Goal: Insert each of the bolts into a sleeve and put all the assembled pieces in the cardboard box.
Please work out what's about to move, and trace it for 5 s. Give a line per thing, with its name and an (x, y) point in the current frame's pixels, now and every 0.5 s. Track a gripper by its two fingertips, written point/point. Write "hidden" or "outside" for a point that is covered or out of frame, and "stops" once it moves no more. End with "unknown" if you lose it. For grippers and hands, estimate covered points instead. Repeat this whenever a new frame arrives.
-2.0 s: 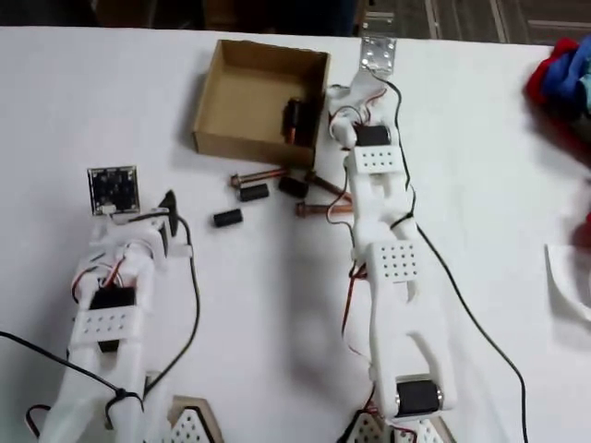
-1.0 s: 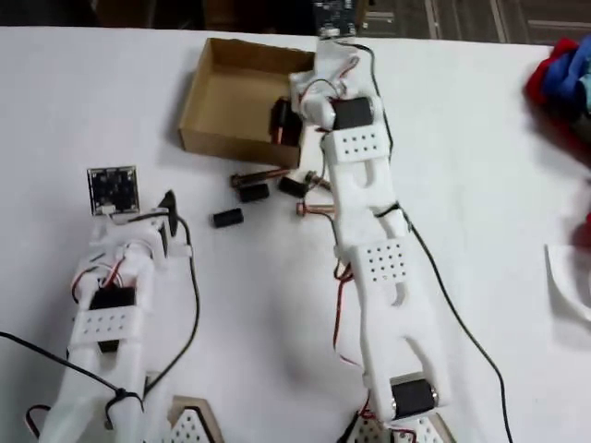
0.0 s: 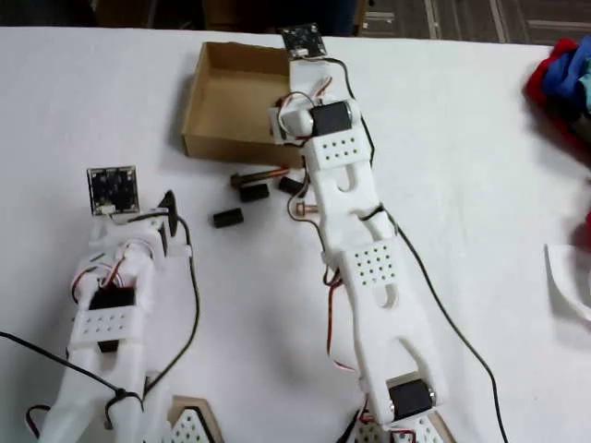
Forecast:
copper bolt: (331, 187) (331, 187) (331, 187) (331, 187) (331, 187) (331, 187) (331, 187) hidden hidden hidden (351, 187)
left gripper: (120, 205)/(171, 191) (120, 205)/(171, 191) (110, 207)/(158, 191) (95, 203)/(133, 190) stops
right gripper: (294, 127)/(312, 124) (296, 127)/(315, 124) (295, 132)/(319, 126) (264, 184)/(294, 168) (269, 192)/(301, 173) (274, 199)/(307, 177) (284, 195)/(322, 174) (284, 198)/(319, 176) (291, 197)/(321, 178) (297, 196)/(322, 181) (303, 195)/(323, 183)

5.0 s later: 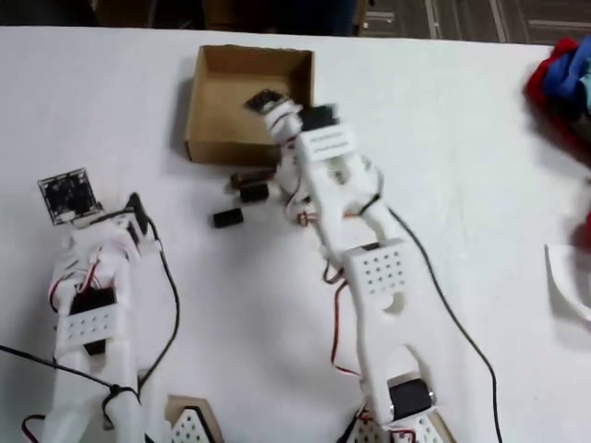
copper bolt: (330, 217) (330, 217) (330, 217) (330, 217) (307, 227) (270, 244) (232, 261) (226, 261) (229, 253) (231, 248) (231, 248)
left gripper: (97, 204)/(136, 193) (225, 208)/(248, 214) (257, 213)/(271, 224) (288, 218)/(294, 233) (281, 227)/(282, 244) (247, 239)/(247, 255) (214, 250)/(211, 265) (210, 249)/(212, 263) (214, 243)/(226, 254) (210, 237)/(247, 248) (201, 240)/(235, 243)
right gripper: (303, 195)/(323, 183) (471, 129)/(489, 131) (468, 173)/(486, 175) (465, 216)/(483, 219) (464, 234)/(482, 237) stops

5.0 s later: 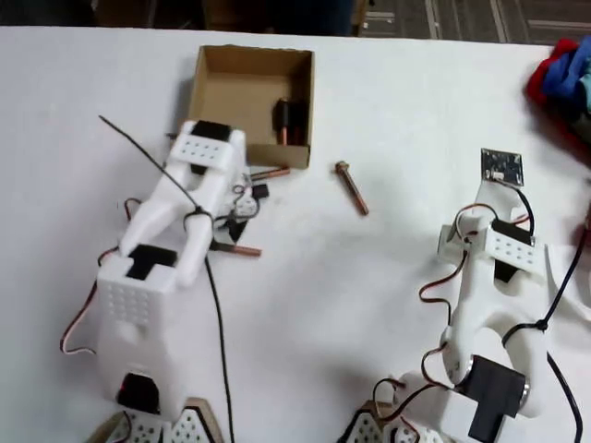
copper bolt: (231, 248) (229, 254) (223, 258) (219, 260) (219, 258) (220, 254) (220, 255) (226, 263) (234, 246) (246, 191) (260, 144)
black sleeve: hidden hidden hidden hidden hidden hidden hidden hidden (410, 235) (372, 212) (335, 191)
left gripper: (201, 240)/(235, 243) (203, 249)/(227, 248) (207, 251)/(223, 256) (208, 251)/(229, 259) (208, 250)/(233, 255) (210, 248)/(223, 249) (211, 248)/(224, 249) (218, 253)/(231, 255) (225, 233)/(241, 235) (232, 176)/(253, 176) (243, 128)/(267, 128)
right gripper: (463, 234)/(481, 238) (463, 234)/(481, 238) (463, 234)/(481, 238) (463, 234)/(481, 238) (463, 234)/(481, 238) (463, 234)/(481, 238) (454, 237)/(472, 240) (432, 245)/(450, 246) (402, 240)/(421, 239) (361, 216)/(383, 213) (323, 195)/(346, 192)

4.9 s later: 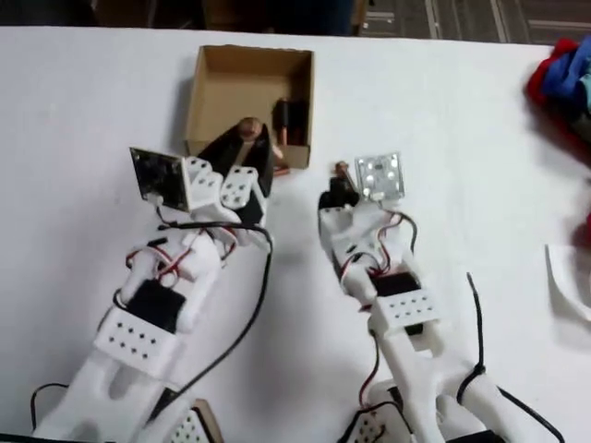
copper bolt: (256, 143) (283, 148) (302, 150) (318, 158) (323, 153) (326, 158) (329, 169) (334, 171) (339, 186) (350, 174) (322, 95)
black sleeve: (338, 191) (323, 192) (327, 193) (330, 193) (336, 192) (337, 192) (336, 193) (337, 192) (340, 192) (347, 181) (321, 93)
left gripper: (239, 127)/(264, 126) (262, 132)/(285, 138) (280, 132)/(305, 136) (297, 140)/(323, 143) (301, 135)/(327, 138) (305, 141)/(331, 143) (310, 155)/(335, 160) (319, 156)/(346, 164) (307, 171)/(373, 194) (145, 167)/(224, 163) (104, 240)/(170, 247)
right gripper: (326, 195)/(349, 191) (311, 197)/(334, 193) (315, 200)/(338, 190) (319, 202)/(341, 188) (325, 200)/(347, 187) (326, 199)/(348, 187) (325, 199)/(347, 187) (326, 199)/(348, 187) (327, 198)/(349, 187) (335, 181)/(359, 175) (312, 99)/(332, 94)

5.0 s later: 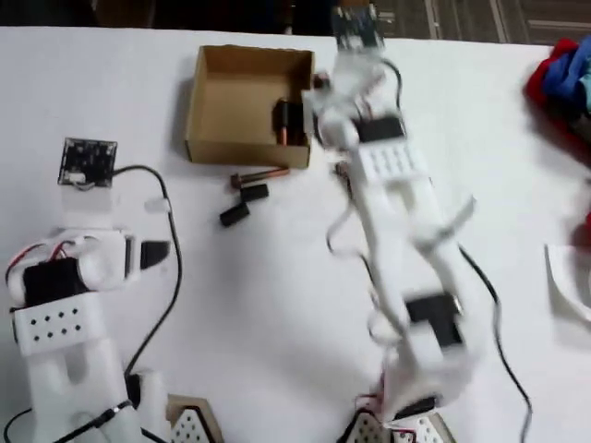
copper bolt: (325, 96) (272, 81) (260, 101) (261, 120) (266, 123) (269, 125) (269, 125) (269, 125) (269, 125) (269, 125) hidden
black sleeve: (324, 94) (270, 74) (258, 94) (260, 113) (265, 118) (268, 120) (268, 120) (268, 120) (268, 120) (268, 120) hidden
left gripper: (103, 240)/(170, 247) (109, 237)/(173, 241) (109, 237)/(173, 241) (109, 238)/(173, 242) (108, 239)/(173, 242) (104, 240)/(169, 242) (96, 243)/(161, 242) stops
right gripper: (316, 100)/(335, 95) (261, 83)/(281, 78) (250, 101)/(270, 97) (252, 117)/(272, 113) (267, 124)/(292, 118) (266, 160)/(294, 147) (257, 198)/(280, 178) (258, 202)/(276, 181) (254, 199)/(272, 181) (255, 197)/(270, 182) (266, 185)/(280, 172)

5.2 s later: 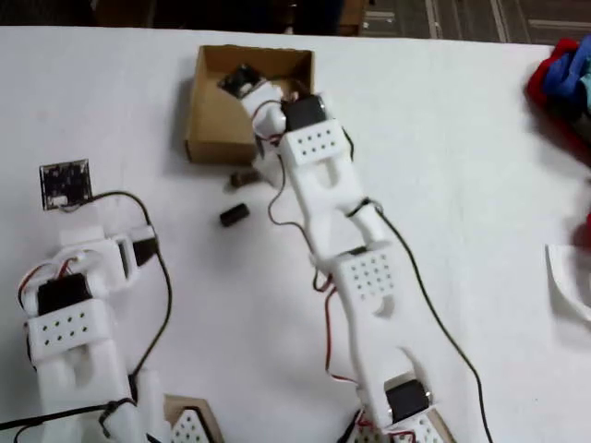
black sleeve: hidden (308, 249) (307, 249) (305, 238) (297, 238) (300, 234) (305, 232) (305, 237) (305, 240) hidden hidden
left gripper: (93, 244)/(159, 243) (93, 244)/(159, 243) (93, 244)/(159, 243) (93, 244)/(159, 243) (93, 244)/(159, 243) (94, 244)/(159, 243) (94, 244)/(160, 243) (94, 244)/(159, 243) (100, 241)/(165, 240) (134, 225)/(195, 229) (168, 209)/(226, 218)
right gripper: (273, 177)/(288, 165) (301, 254)/(315, 242) (300, 255)/(314, 242) (298, 244)/(311, 231) (289, 245)/(304, 231) (293, 240)/(308, 227) (298, 239)/(313, 226) (298, 242)/(313, 230) (306, 247)/(322, 236) (351, 257)/(367, 246) (395, 266)/(412, 257)

